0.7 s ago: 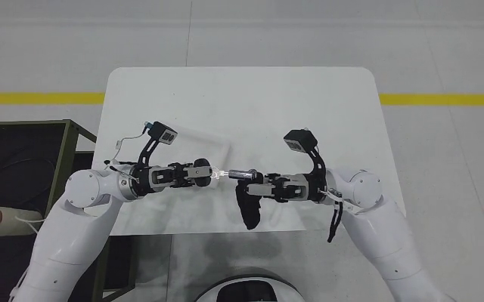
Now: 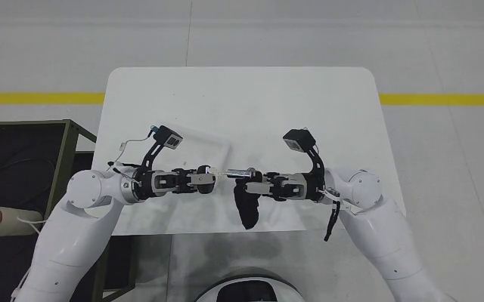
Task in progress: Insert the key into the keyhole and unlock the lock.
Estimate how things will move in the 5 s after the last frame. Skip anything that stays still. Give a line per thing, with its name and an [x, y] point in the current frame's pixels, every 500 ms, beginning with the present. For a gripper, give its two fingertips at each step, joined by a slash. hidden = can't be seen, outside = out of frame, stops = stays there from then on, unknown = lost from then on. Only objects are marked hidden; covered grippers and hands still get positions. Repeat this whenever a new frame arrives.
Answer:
small silver keys: [216, 173] [215, 172] [215, 173] [214, 173] [215, 175] [216, 177] [216, 178] [217, 178] [216, 181] [209, 184] [210, 185]
robot's left gripper: [216, 177]/[216, 177] [216, 177]/[216, 177] [218, 179]/[218, 180] [219, 185]/[219, 185] [211, 184]/[210, 185] [213, 176]/[203, 179] [214, 179]/[213, 180] [215, 182]/[215, 182] [222, 185]/[222, 185] stops

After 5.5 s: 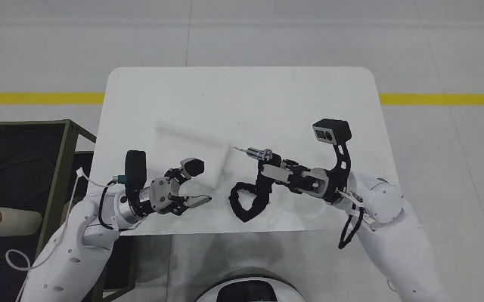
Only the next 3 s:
black fabric-covered chain lock: [254, 187] [261, 164] [266, 138] [270, 133] [281, 130] [274, 153] [277, 155]
small silver keys: [240, 149] [257, 111] [268, 75] [272, 72] hidden hidden [265, 150]
robot's left gripper: [200, 160]/[209, 202] [201, 166]/[209, 222] stops
robot's right gripper: [259, 170]/[258, 170] [270, 127]/[270, 127] [274, 100]/[275, 99] [290, 81]/[291, 81] [297, 95]/[298, 95] [273, 142]/[282, 137] [278, 119]/[330, 100]

